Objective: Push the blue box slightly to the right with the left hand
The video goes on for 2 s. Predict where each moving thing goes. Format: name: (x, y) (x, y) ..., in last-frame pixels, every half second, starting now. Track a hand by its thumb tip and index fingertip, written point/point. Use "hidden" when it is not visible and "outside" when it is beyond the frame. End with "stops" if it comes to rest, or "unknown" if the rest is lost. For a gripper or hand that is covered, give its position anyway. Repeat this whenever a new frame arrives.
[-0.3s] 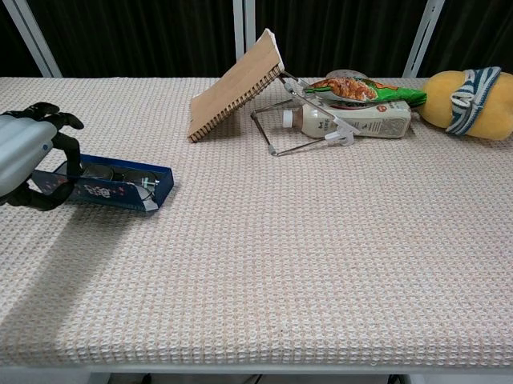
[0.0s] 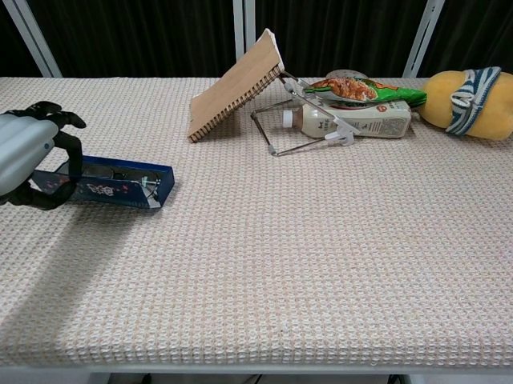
blue glasses case: (111, 182) (114, 179) (129, 168) stops
left robot hand: (72, 184)/(75, 177) (83, 166)/(85, 160) (102, 152)/(104, 146) (113, 148)/(116, 142) (111, 141)/(127, 81)

